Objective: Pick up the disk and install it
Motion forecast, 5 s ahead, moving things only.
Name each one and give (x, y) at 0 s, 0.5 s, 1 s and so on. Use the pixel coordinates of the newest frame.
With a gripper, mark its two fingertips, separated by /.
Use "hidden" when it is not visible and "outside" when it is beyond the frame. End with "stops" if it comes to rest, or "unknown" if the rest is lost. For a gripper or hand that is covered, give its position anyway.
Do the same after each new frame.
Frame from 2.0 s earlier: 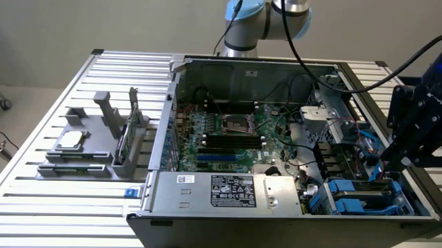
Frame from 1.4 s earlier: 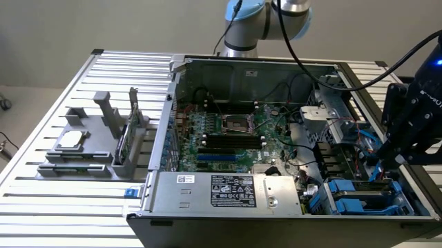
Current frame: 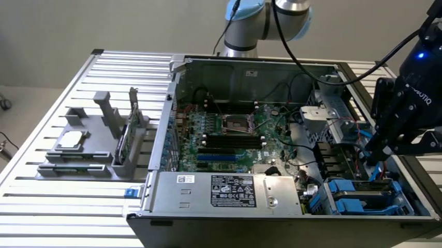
gripper: (378, 158)/(373, 150) (376, 160)/(371, 152) (374, 161)/(370, 153) (373, 162)/(368, 154) (372, 163)/(367, 155) (371, 164)/(367, 156) (369, 162)/(367, 159) (368, 163)/(366, 159) (367, 163)/(365, 159) (367, 163)/(365, 160) (367, 166)/(365, 163)

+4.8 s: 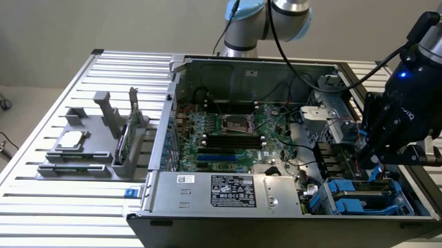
gripper: (367, 165)/(365, 161) (368, 169)/(366, 165) (368, 171)/(366, 167) (368, 174)/(366, 170) (368, 176)/(366, 172) (368, 179)/(366, 175) stops

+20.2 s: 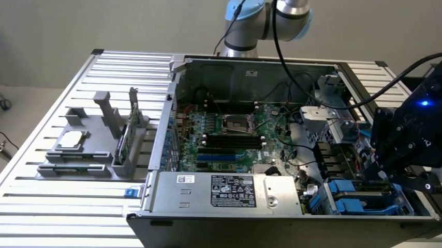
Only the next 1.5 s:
gripper: (372, 176)/(372, 175) (370, 173)/(370, 173) (360, 173)/(360, 172) (356, 173)/(356, 172)

